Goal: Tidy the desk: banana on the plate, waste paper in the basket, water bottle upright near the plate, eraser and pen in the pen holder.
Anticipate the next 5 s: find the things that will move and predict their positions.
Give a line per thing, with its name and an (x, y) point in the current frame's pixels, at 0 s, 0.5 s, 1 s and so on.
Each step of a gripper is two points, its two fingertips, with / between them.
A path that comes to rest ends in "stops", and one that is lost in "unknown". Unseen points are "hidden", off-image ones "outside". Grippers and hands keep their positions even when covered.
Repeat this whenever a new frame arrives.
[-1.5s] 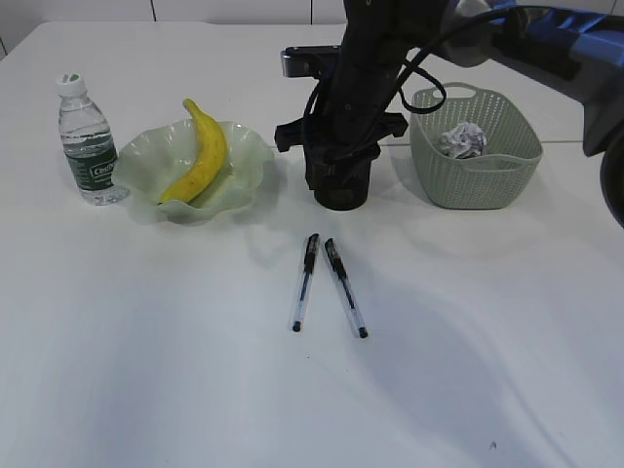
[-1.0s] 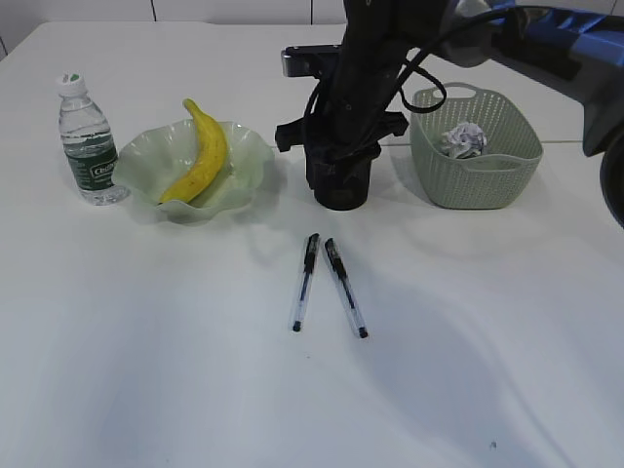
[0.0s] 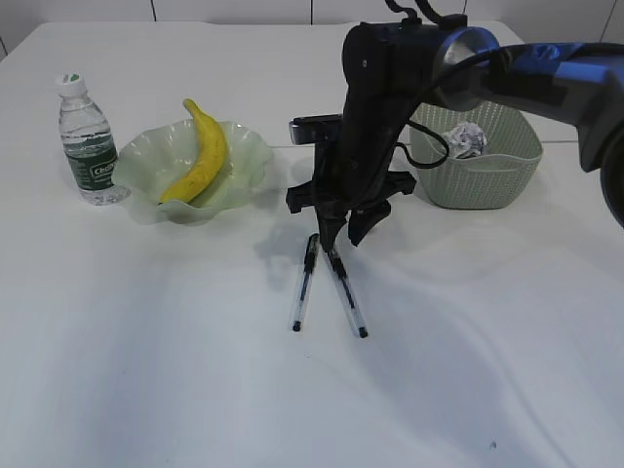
robot's right gripper: (325, 243)/(350, 238) (319, 243)/(344, 239) (318, 243)/(343, 239) (325, 245)/(349, 241) (325, 251)/(350, 248) (326, 262)/(350, 258) (327, 270)/(351, 266) (325, 270)/(349, 265) (328, 269)/(352, 264) (338, 267)/(350, 264) (345, 264)/(350, 262)

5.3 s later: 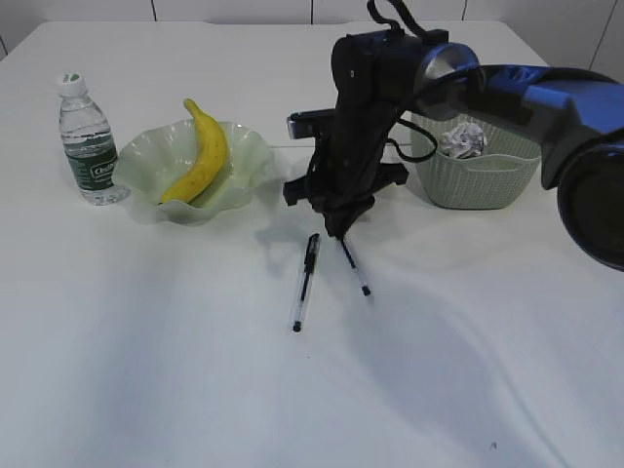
clear pen with black cap: (345, 248) (344, 171) (350, 137) (336, 100) (327, 68) (321, 52) (322, 69) (326, 77) (329, 77) (335, 58) (341, 34)
robot's right gripper: (334, 231)/(339, 230) (331, 146)/(336, 144) (339, 112)/(344, 110) (323, 67)/(328, 66) (318, 18)/(323, 16) (319, 23)/(324, 22) (320, 44)/(324, 43) (326, 60)/(330, 58) (326, 59)/(331, 58) (332, 37)/(336, 35) outside

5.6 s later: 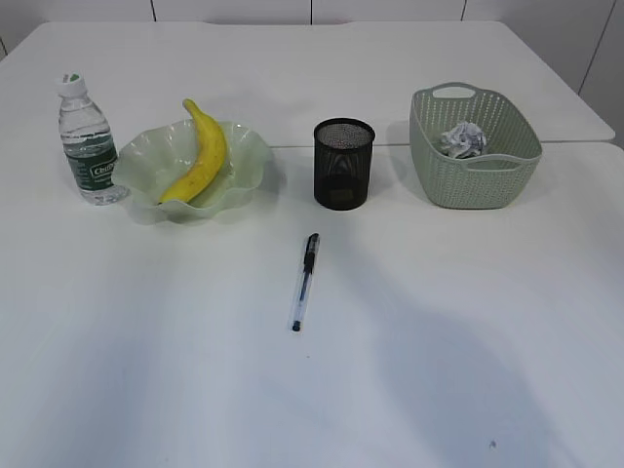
clear pen with black cap: hidden hidden hidden hidden hidden hidden (371, 3) (347, 46) (347, 51) (347, 56) (347, 60)
robot's right gripper: outside outside outside outside outside outside outside (346, 9)/(352, 8) (349, 38)/(354, 37) (349, 53)/(354, 52) (354, 40)/(359, 39)

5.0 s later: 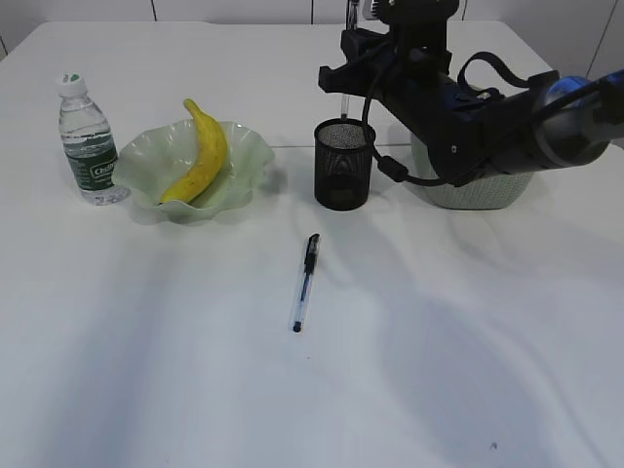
clear pen with black cap: (347, 60) (348, 73) (348, 84) (347, 92) (336, 153) stops
robot's right gripper: (354, 40)/(359, 39) (355, 66)/(360, 65) (349, 72)/(354, 71) (347, 76)/(355, 75) (342, 77)/(360, 74) (340, 83)/(359, 79) (341, 61)/(360, 56) (345, 80)/(363, 77) (353, 130)/(371, 130) (331, 166)/(350, 170) (293, 196)/(312, 202)

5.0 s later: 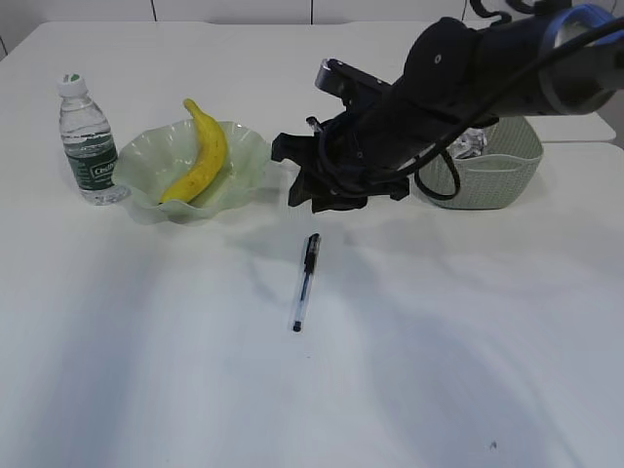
robot's right gripper: (293, 196)/(312, 202) (290, 192)/(309, 198) (285, 189)/(304, 197) (294, 194)/(314, 198) (299, 232)/(320, 234) (306, 215)/(327, 215) (302, 224)/(323, 224) (302, 226)/(322, 227) (290, 238)/(310, 240) (285, 228)/(305, 230) (289, 231)/(311, 232)

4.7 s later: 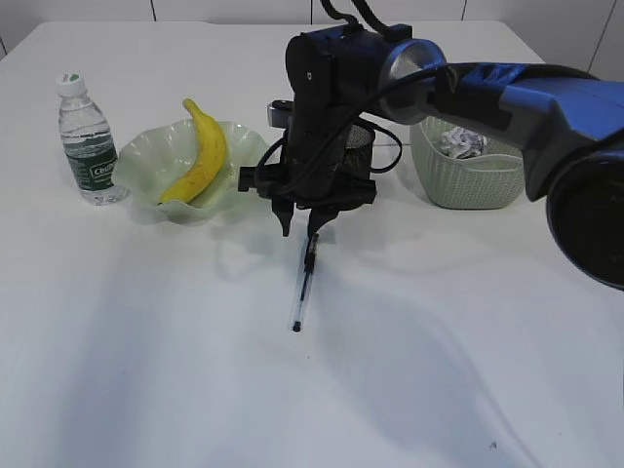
clear pen with black cap: (306, 282) (306, 282) (306, 282) (306, 282) (306, 282) (306, 282) (306, 282) (307, 282) (312, 283) (316, 282) (307, 247)
robot's right gripper: (287, 227)/(308, 229) (286, 230)/(316, 233) (291, 235)/(321, 237) (294, 242)/(323, 245) (299, 241)/(328, 244) (299, 250)/(328, 252) (298, 260)/(327, 263) (302, 261)/(324, 263) (309, 261)/(317, 261) (311, 261)/(316, 261) (305, 228)/(310, 228)

